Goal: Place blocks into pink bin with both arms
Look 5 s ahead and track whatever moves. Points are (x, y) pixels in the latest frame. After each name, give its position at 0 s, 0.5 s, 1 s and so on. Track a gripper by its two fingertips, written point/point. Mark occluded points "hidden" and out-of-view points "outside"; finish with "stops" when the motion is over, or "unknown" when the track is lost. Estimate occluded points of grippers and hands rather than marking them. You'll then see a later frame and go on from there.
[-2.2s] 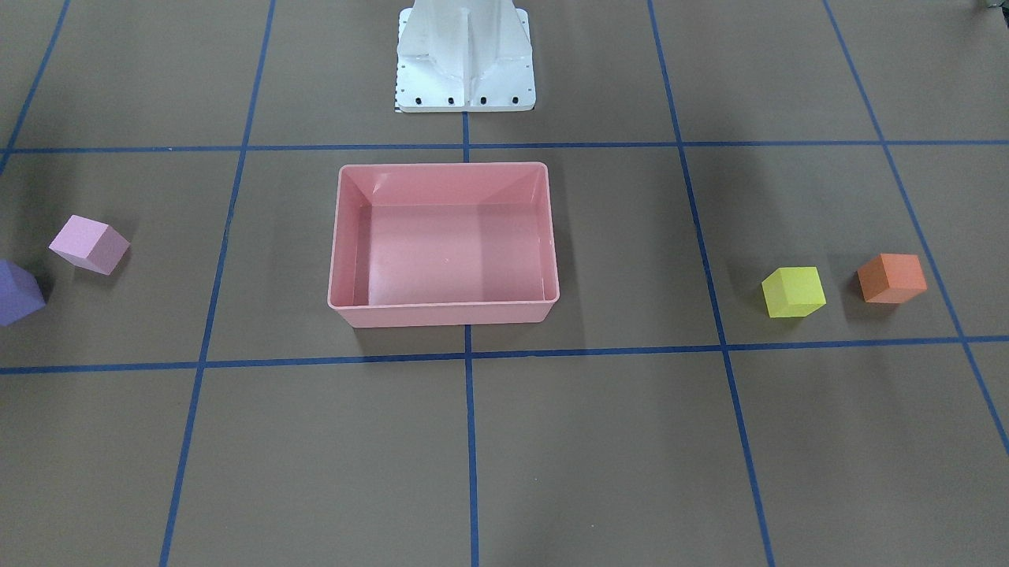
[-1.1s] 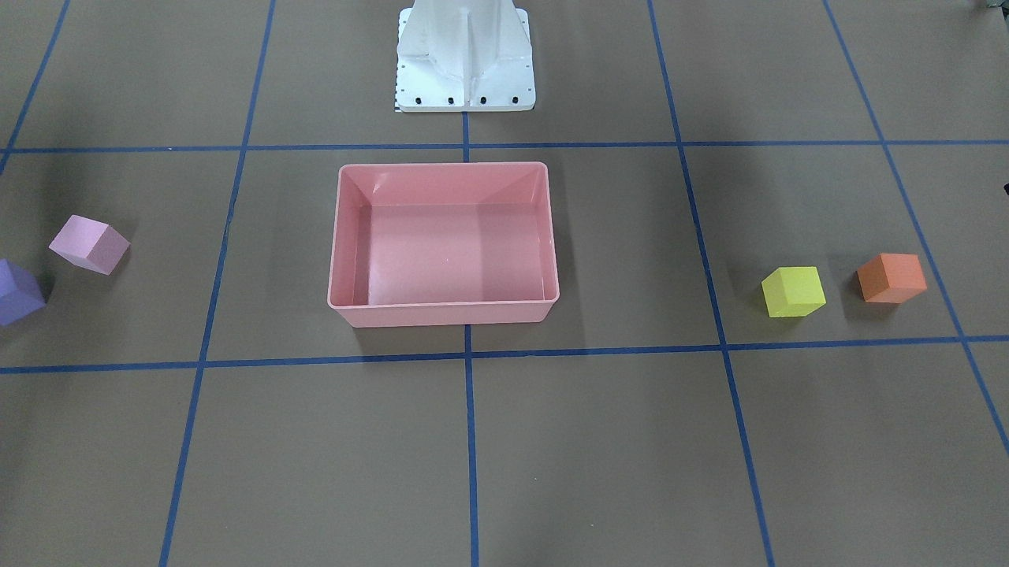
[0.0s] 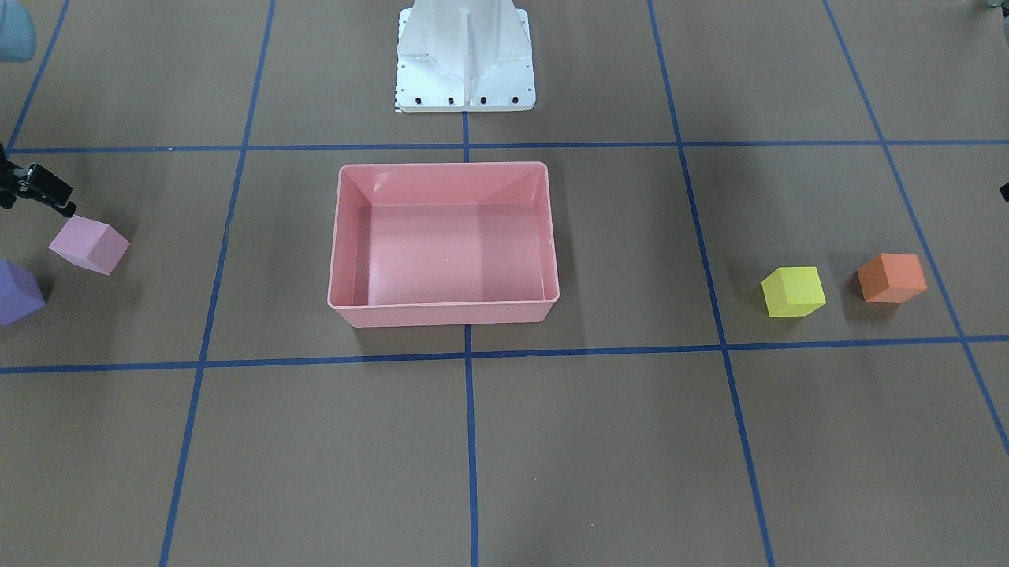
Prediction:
light pink block: (90, 244) (90, 244) (90, 244) (89, 245) (94, 247) (138, 255) (201, 251) (281, 237) (361, 222) (404, 218) (414, 222)
yellow block: (793, 291) (793, 291) (793, 291) (793, 291) (793, 291) (793, 291) (793, 291) (793, 291) (793, 291) (787, 287) (775, 279)
robot's left gripper: outside/(1006, 196) outside/(1005, 196) outside/(1005, 196) outside/(1006, 196) outside/(1003, 196) (995, 215)/(939, 213) (903, 233)/(849, 228) (859, 258)/(805, 252) (839, 274)/(785, 271) (823, 284)/(773, 281) (799, 286)/(766, 284)
robot's right gripper: (70, 213)/(14, 205) (87, 222)/(33, 212) (108, 228)/(54, 217) (112, 235)/(59, 224) (108, 238)/(61, 228) (134, 235)/(99, 228) (258, 249)/(220, 241) (376, 222)/(341, 214) (414, 213)/(381, 205) (423, 208)/(382, 199) (395, 207)/(340, 194)

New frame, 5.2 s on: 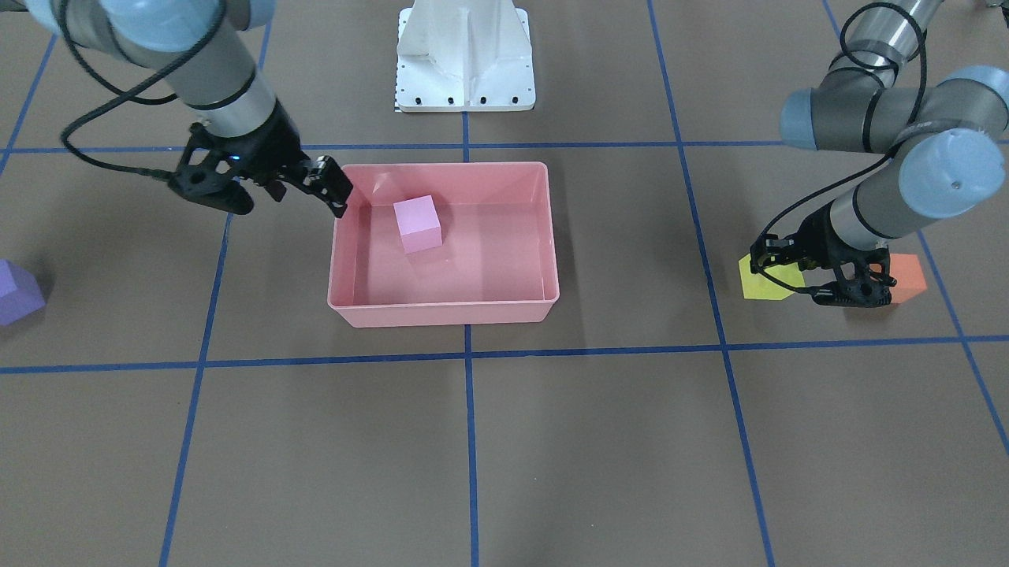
yellow block: (771, 276) (654, 232) (595, 225) (542, 222) (498, 218) (494, 216) stops
purple block: (13, 293) (13, 293) (13, 293) (13, 293) (13, 293) (13, 292) (14, 292) (14, 291) (14, 291) (29, 293) (56, 295)
robot's left gripper: (786, 270)/(753, 268) (680, 221)/(642, 225) (537, 182)/(502, 187) (516, 203)/(483, 208) (510, 209)/(478, 214) (509, 206)/(476, 212) (511, 203)/(472, 210) (511, 203)/(471, 210) (513, 204)/(471, 211) (515, 203)/(469, 211) (533, 191)/(476, 196)
robot's right gripper: (342, 214)/(285, 200) (141, 259)/(76, 250) (12, 284)/outside (3, 292)/outside (39, 276)/outside (36, 269)/outside (20, 273)/outside (15, 273)/outside (20, 272)/outside (29, 273)/outside (51, 276)/(11, 294)

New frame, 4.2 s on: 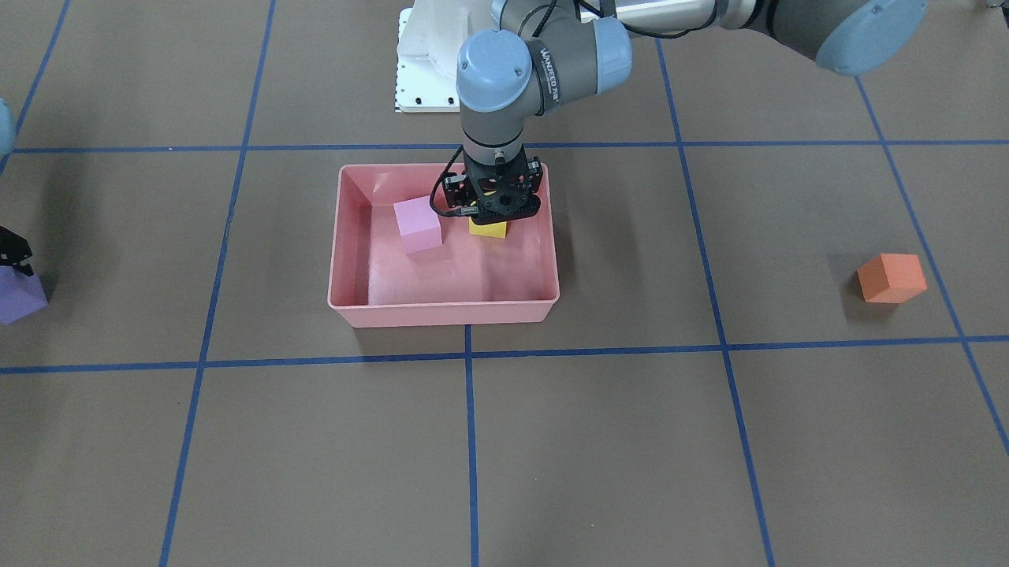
purple block: (14, 291) (41, 294) (79, 295) (225, 279) (386, 227) (414, 230) (427, 239) (450, 251) (471, 261) stops
robot's left gripper: (514, 204)/(470, 211) (515, 202)/(466, 209) (580, 180)/(522, 182) (708, 190)/(649, 188) (828, 209)/(766, 204) (921, 225)/(855, 218) (943, 240)/(883, 231) (950, 263)/(893, 257) (945, 269)/(889, 267) (931, 271)/(878, 268) (929, 279)/(879, 277)
robot's right gripper: (26, 271)/outside (33, 274)/outside (98, 283)/(56, 297) (286, 258)/(246, 264) (412, 218)/(372, 220) (445, 226)/(406, 227) (447, 234)/(409, 234) (449, 235)/(408, 235) (455, 231)/(397, 232) (447, 230)/(388, 231) (356, 237)/(293, 237)

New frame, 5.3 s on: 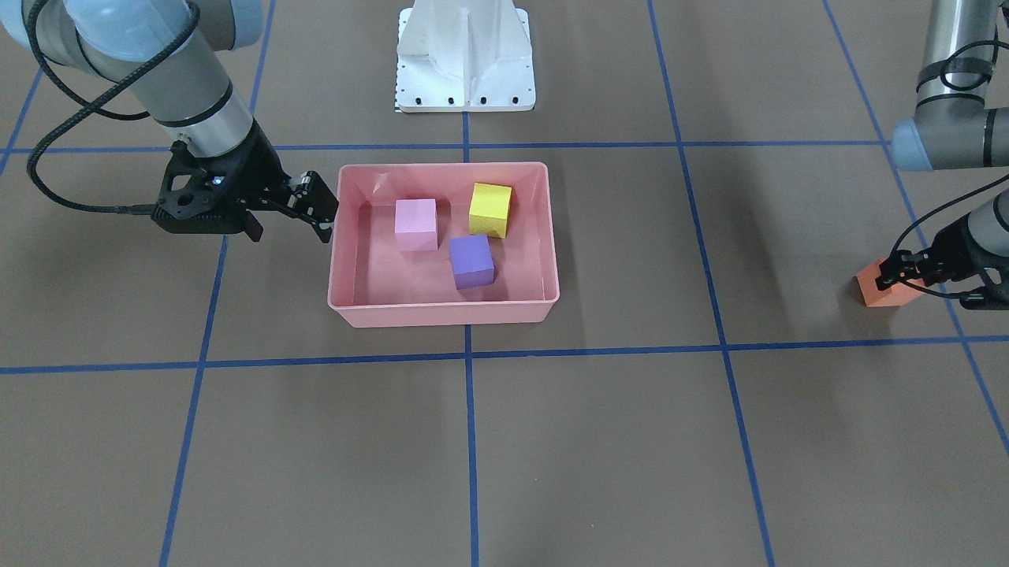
orange block: (891, 282) (817, 288) (653, 270) (588, 263) (548, 259) (511, 256) (518, 260) (523, 267) (524, 276) stops
robot's left gripper: (914, 284)/(879, 284) (844, 291)/(815, 293) (665, 269)/(634, 277) (543, 248)/(507, 257) (526, 242)/(492, 250) (531, 248)/(497, 256) (539, 256)/(503, 266) (550, 254)/(498, 268) (589, 231)/(533, 242) (760, 198)/(702, 198) (959, 198)/(892, 188)
robot's right gripper: (326, 239)/(263, 238) (249, 249)/(183, 249) (179, 258)/(108, 259) (168, 262)/(97, 262) (167, 263)/(96, 264) (167, 264)/(97, 264) (169, 263)/(98, 264) (169, 263)/(98, 263) (152, 261)/(81, 261) (41, 242)/outside outside

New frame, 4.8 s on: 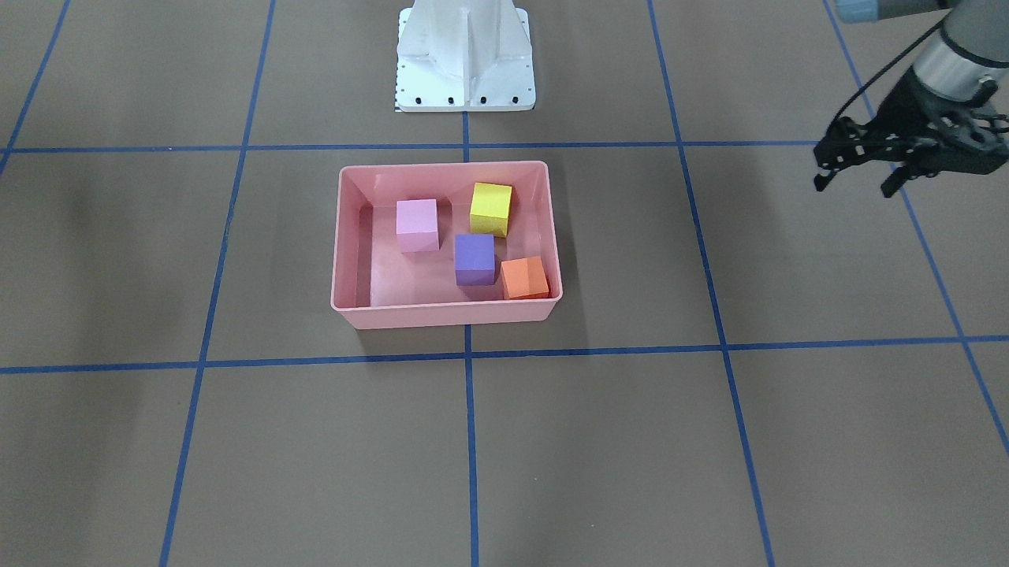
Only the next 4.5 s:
robot's left gripper: (880, 195)/(818, 188) (1007, 201)/(942, 190) outside/(964, 185) outside/(986, 187) outside outside outside outside stops

